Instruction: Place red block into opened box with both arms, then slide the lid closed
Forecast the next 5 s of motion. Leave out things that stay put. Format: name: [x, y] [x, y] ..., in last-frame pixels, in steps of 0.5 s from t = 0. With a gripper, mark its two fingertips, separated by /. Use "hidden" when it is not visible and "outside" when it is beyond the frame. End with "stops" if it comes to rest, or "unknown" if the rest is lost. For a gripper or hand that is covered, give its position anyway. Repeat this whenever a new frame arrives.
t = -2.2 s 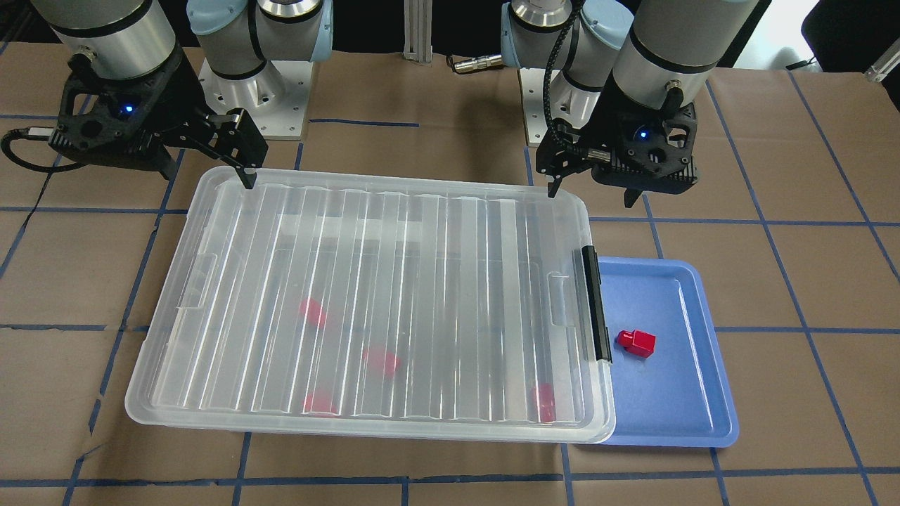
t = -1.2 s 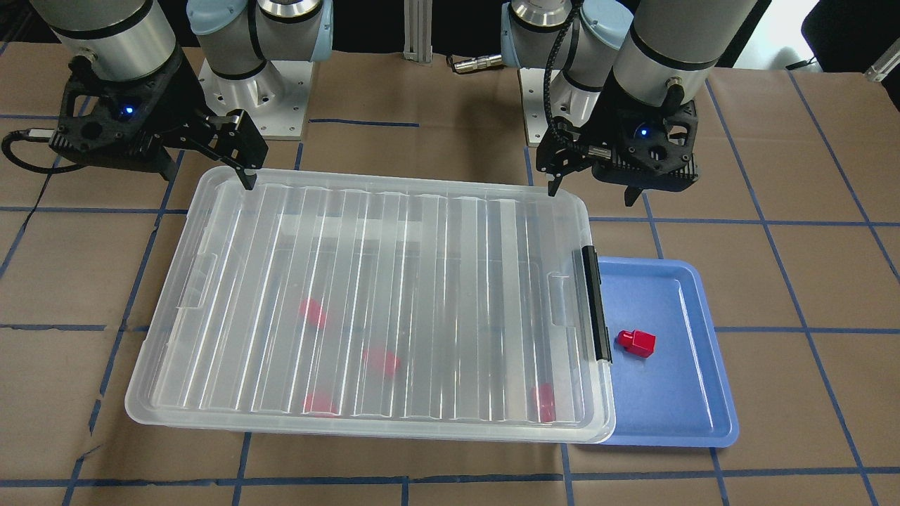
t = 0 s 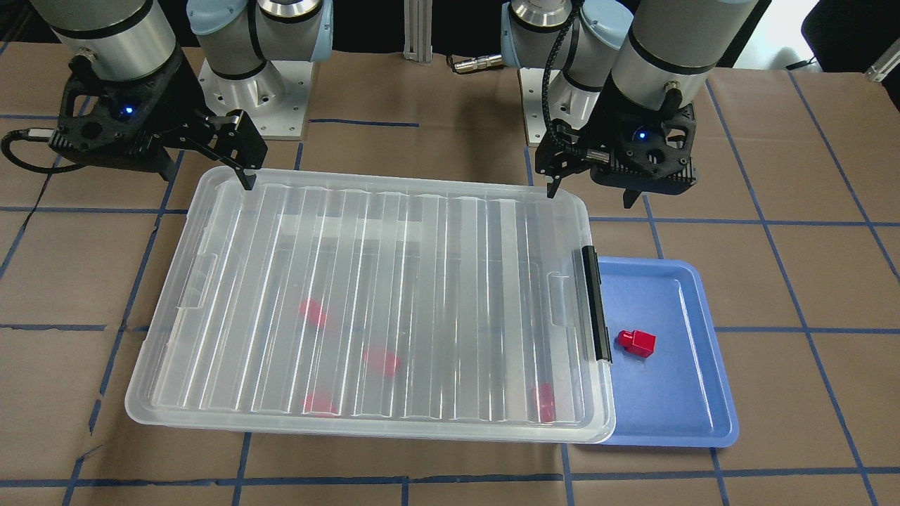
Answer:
clear plastic lid: [380, 302] [380, 302] [380, 302] [380, 302] [380, 302] [374, 302] [367, 302] [339, 300] [307, 298] [273, 297] [249, 296]
robot's right gripper: [248, 184]/[176, 175] [247, 187]/[174, 178] [228, 202]/[159, 195] [177, 217]/[111, 210] [191, 244]/[130, 239] [194, 260]/[134, 254] [186, 262]/[124, 259] [156, 261]/[92, 259] [127, 260]/[63, 256] [93, 260]/[30, 254] [61, 258]/outside

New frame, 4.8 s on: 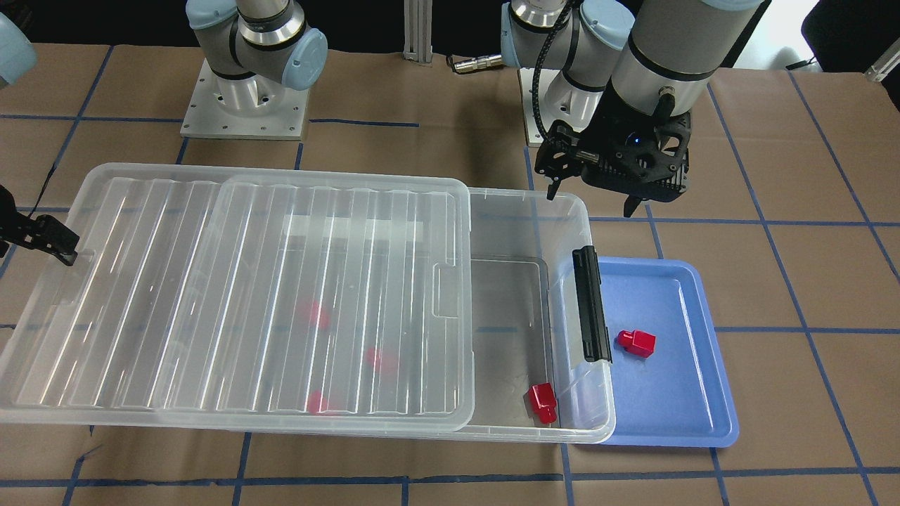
red block: [636, 343] [636, 343] [636, 343] [636, 343] [636, 343] [636, 343] [636, 343] [636, 343] [636, 342] [636, 341] [645, 321]
robot's left gripper: [623, 210]/[553, 195] [627, 225]/[563, 193] [650, 243]/[598, 197] [656, 262]/[618, 209] [662, 291]/[638, 237] [672, 314]/[659, 264] [667, 352]/[655, 303] [656, 372]/[646, 324] [645, 368]/[639, 324] [641, 361]/[639, 333] [653, 339]/[651, 320]
robot's right gripper: [71, 260]/[8, 252] [51, 256]/outside [18, 247]/outside [60, 228]/outside [194, 213]/[115, 208] [253, 201]/[176, 198] [260, 193]/[183, 191] [263, 185]/[186, 182] stops

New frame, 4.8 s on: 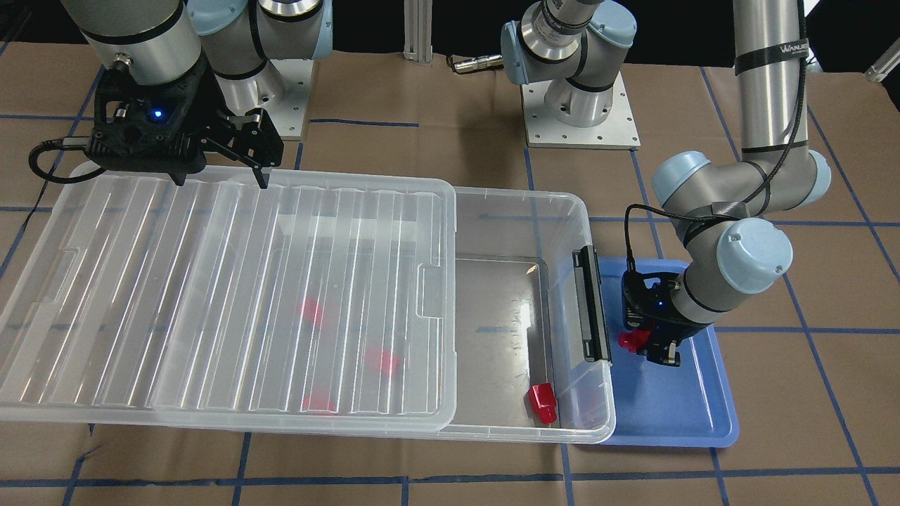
red block: [636, 340] [660, 291] [660, 258] [595, 268] [534, 289] [514, 310] [508, 320] [506, 327] stops
robot's left gripper: [643, 351]/[642, 332] [675, 306]/[672, 285] [676, 269]/[672, 246] [607, 283]/[601, 260] [540, 299]/[536, 277] [519, 321]/[516, 301] [515, 334]/[510, 309] [528, 340]/[517, 290] [549, 299]/[534, 242] [581, 258]/[550, 200] [648, 223]/[586, 187]
robot's right gripper: [262, 183]/[187, 180] [262, 183]/[186, 180] [259, 186]/[183, 182] [258, 184]/[182, 181] [256, 185]/[180, 180] [254, 185]/[179, 180] [254, 186]/[179, 180] [253, 186]/[177, 180] [191, 197]/[114, 190] [57, 215]/outside outside

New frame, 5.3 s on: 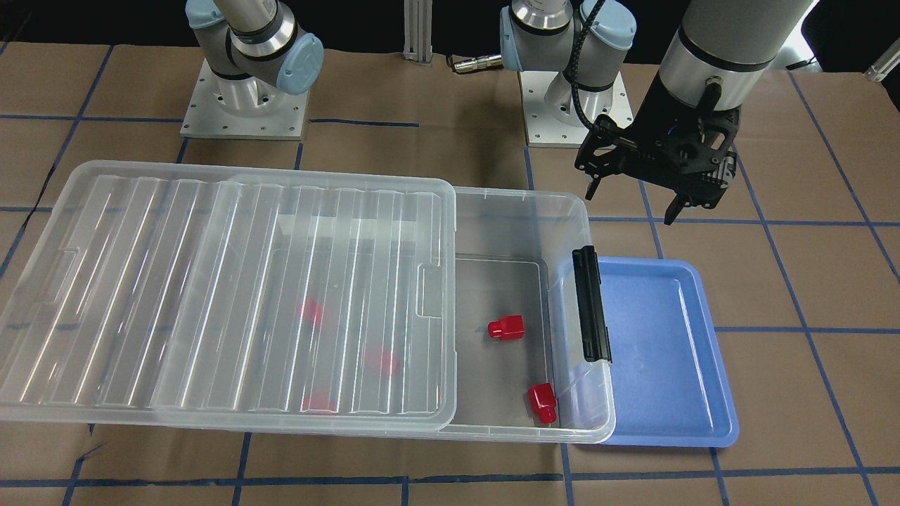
clear plastic lid: [236, 295] [236, 295] [236, 295] [242, 296] [271, 297] [302, 298] [334, 300] [358, 301] [372, 302] [380, 302] [380, 302]
robot's left gripper: [663, 219]/[592, 197] [660, 219]/[589, 212] stops
robot's right gripper: outside outside [24, 252]/outside [39, 255]/outside [70, 257]/[9, 252] [106, 255]/[46, 253] [136, 258]/[77, 258] [162, 260]/[103, 262] [172, 261]/[113, 263] [155, 261]/[89, 264] [201, 228]/[125, 226]

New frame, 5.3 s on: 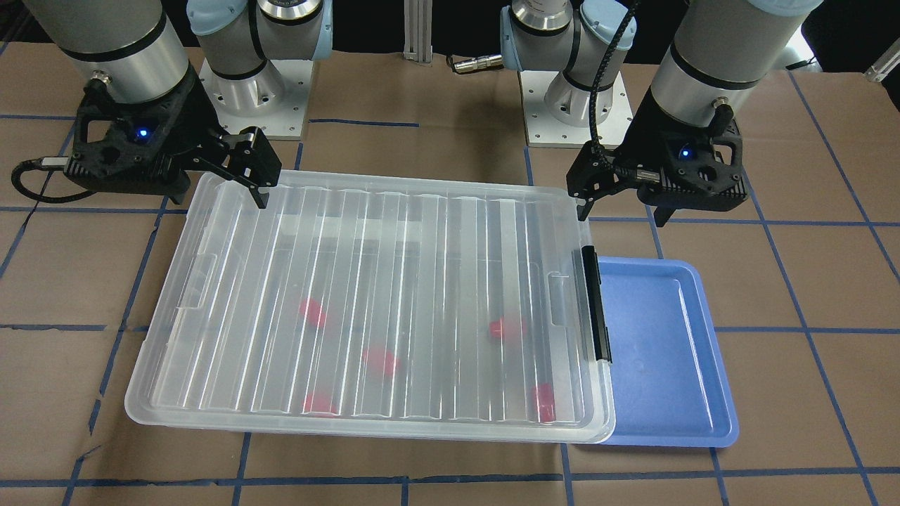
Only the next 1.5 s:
robot's right gripper: [257, 203]/[181, 199] [255, 190]/[180, 183] [254, 178]/[181, 170] [255, 174]/[182, 167]

